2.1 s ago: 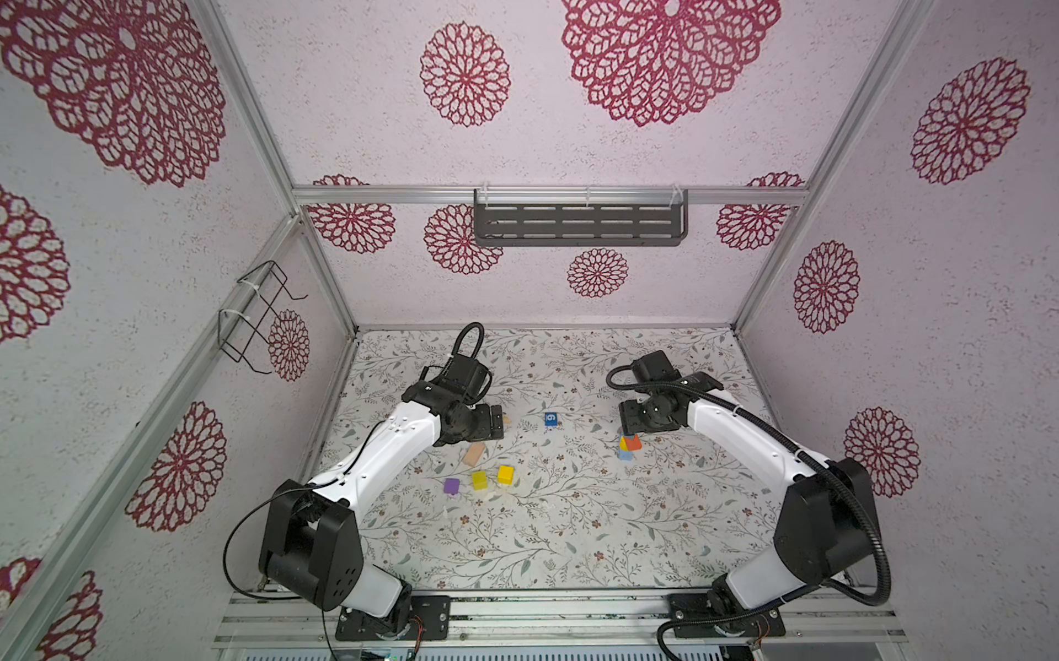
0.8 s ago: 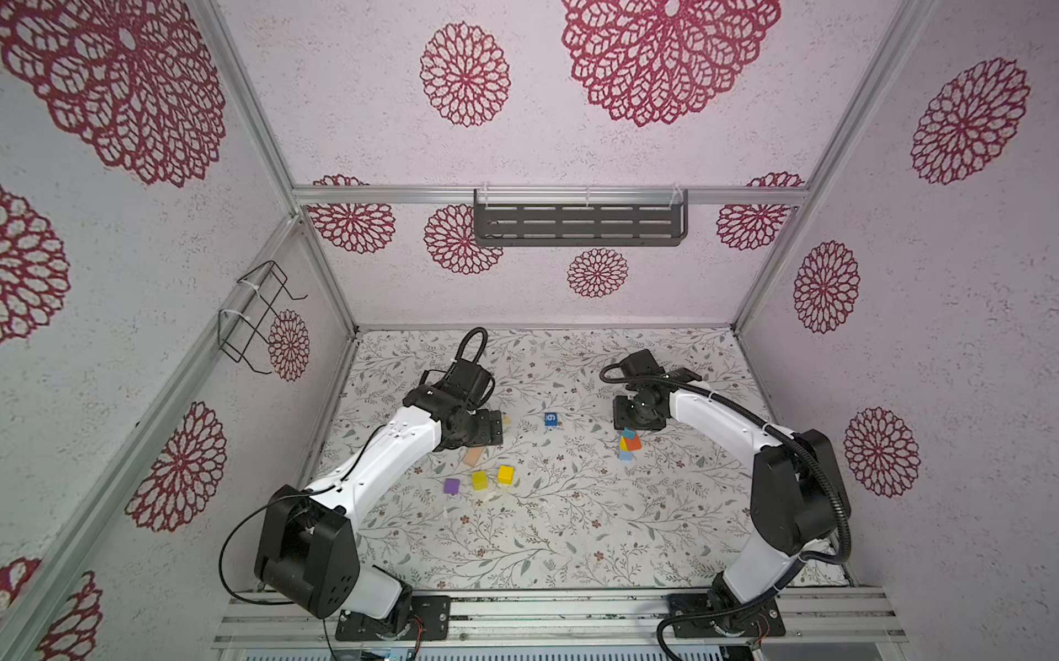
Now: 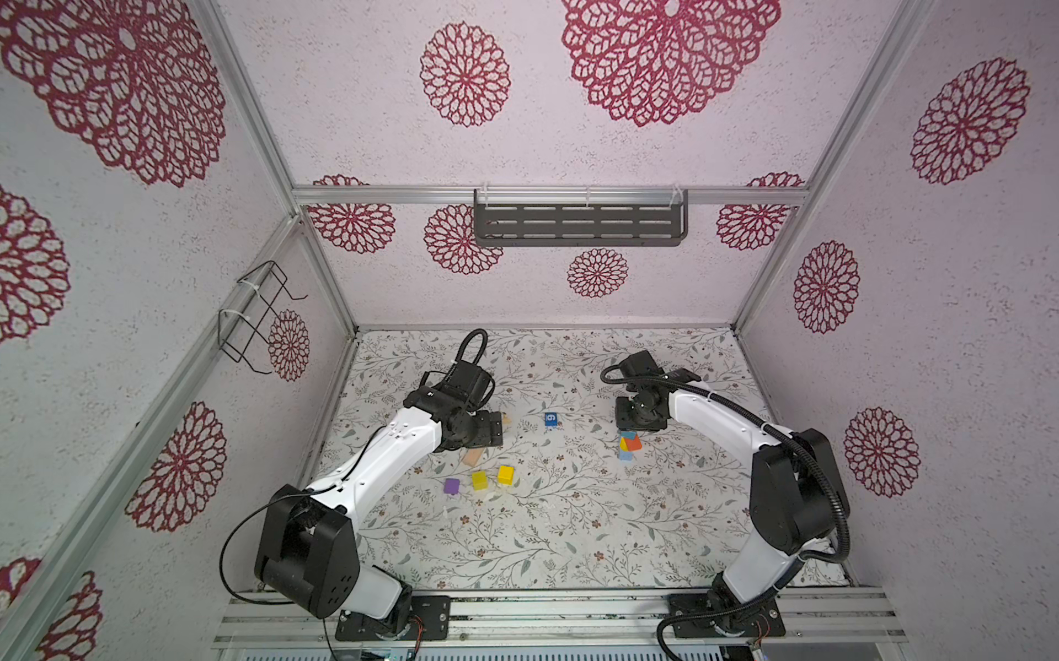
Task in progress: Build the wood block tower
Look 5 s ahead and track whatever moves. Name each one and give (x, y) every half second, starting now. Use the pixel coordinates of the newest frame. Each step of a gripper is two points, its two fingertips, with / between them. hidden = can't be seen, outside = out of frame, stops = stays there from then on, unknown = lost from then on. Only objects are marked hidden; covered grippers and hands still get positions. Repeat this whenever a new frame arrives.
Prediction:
robot's left gripper: (453, 440)/(496, 436) (453, 440)/(496, 436) (453, 441)/(496, 436) (446, 439)/(490, 434) (409, 450)/(454, 435) (393, 466)/(438, 447) (393, 467)/(438, 449) (393, 467)/(438, 449) (392, 468)/(437, 449) (394, 467)/(438, 448) (410, 461)/(453, 443)
robot's right gripper: (622, 422)/(638, 423) (623, 424)/(639, 424) (622, 426)/(642, 425) (613, 418)/(635, 416) (545, 435)/(569, 424) (498, 465)/(516, 447) (499, 477)/(514, 460) (501, 485)/(514, 468) (501, 480)/(510, 469) (504, 475)/(512, 466) (531, 446)/(541, 438)

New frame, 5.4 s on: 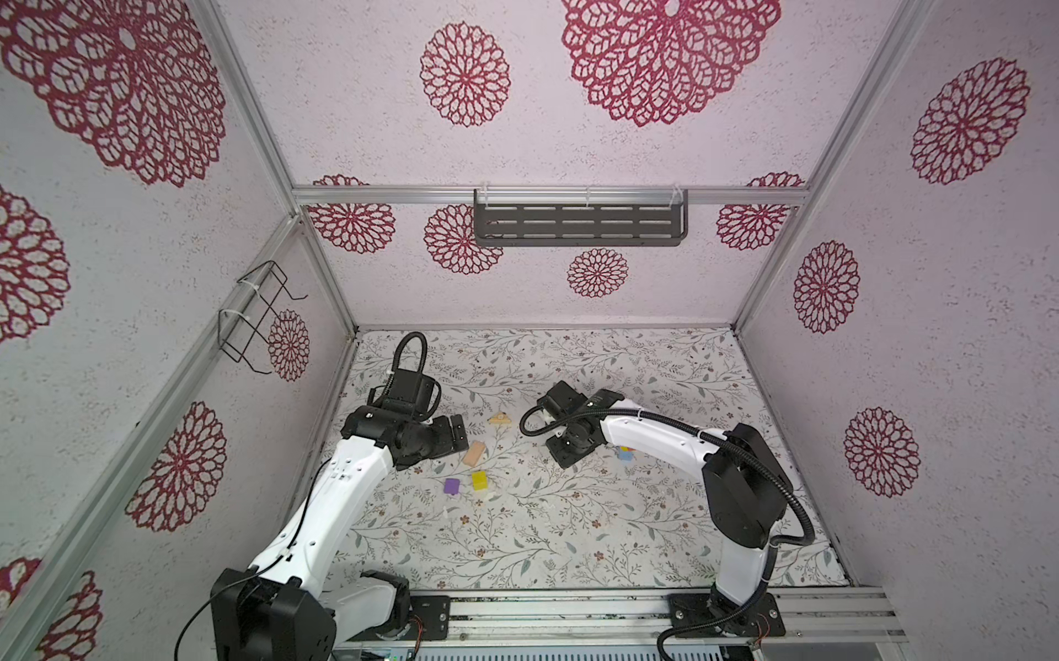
plain wooden rectangular block: (475, 453) (475, 453) (475, 453) (475, 453) (476, 452) (485, 451) (506, 449) (506, 448) (506, 448) hidden hidden
robot's left gripper: (422, 453)/(466, 439) (434, 449)/(471, 444) (441, 449)/(475, 447) (456, 451)/(484, 452) (461, 452)/(484, 452) (480, 450)/(493, 450) (497, 454)/(521, 451) (462, 427)/(504, 416) (410, 451)/(455, 435) stops
robot's right gripper: (559, 458)/(569, 452) (560, 462)/(570, 456) (554, 463)/(571, 453) (559, 447)/(579, 437) (569, 446)/(590, 437) (577, 441)/(598, 432) (584, 445)/(606, 437) (582, 431)/(606, 426) (515, 437)/(538, 431) (498, 447)/(518, 442) (499, 449)/(512, 445)

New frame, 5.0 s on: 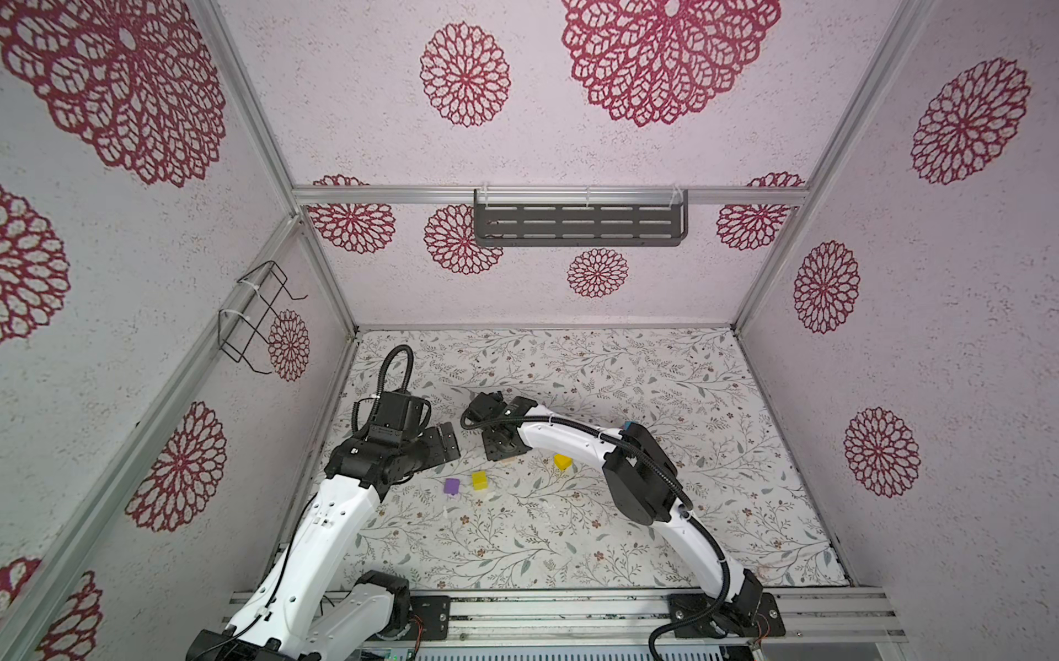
robot's left gripper: (412, 456)/(455, 441) (415, 453)/(459, 439) (453, 423)/(497, 416) (493, 409)/(536, 406) (506, 412)/(548, 409) (503, 419)/(545, 418) (503, 420)/(544, 419) (502, 419)/(543, 419) (500, 419)/(542, 419) stops
robot's right gripper: (499, 449)/(512, 445) (504, 449)/(515, 445) (543, 399)/(556, 397) (616, 415)/(630, 413) (626, 420)/(639, 419) (625, 427)/(638, 425) (628, 425)/(640, 424) (627, 424)/(640, 423) (628, 424)/(640, 423) (626, 424)/(643, 423) (626, 414)/(647, 413)

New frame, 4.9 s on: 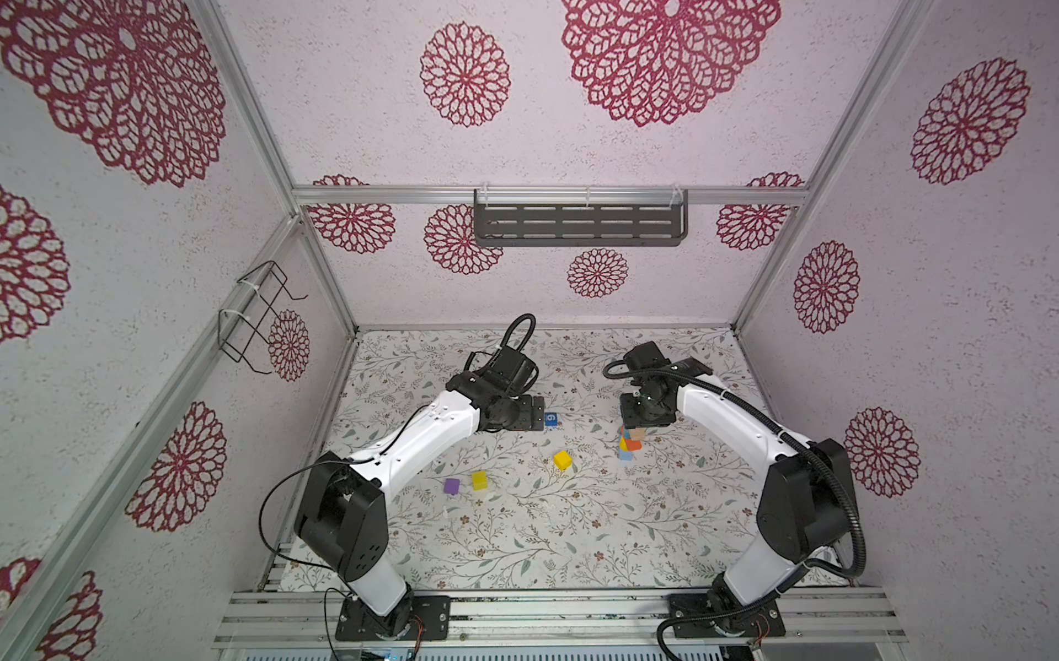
yellow cube: (563, 459) (563, 459) (563, 459) hidden hidden hidden hidden hidden (639, 421) stops
robot's left gripper: (496, 419)/(538, 418) (477, 427)/(521, 426) (450, 452)/(495, 447) (450, 464)/(494, 457) (450, 463)/(493, 455) (450, 461)/(492, 453) (457, 449)/(500, 440) (488, 420)/(530, 414) (501, 417)/(542, 413) stops
robot's right gripper: (626, 421)/(646, 420) (603, 411)/(625, 408) (559, 444)/(581, 438) (555, 463)/(578, 454) (553, 467)/(574, 457) (557, 460)/(568, 455) (565, 440)/(577, 436) (618, 408)/(631, 406) (635, 414)/(648, 413) stops

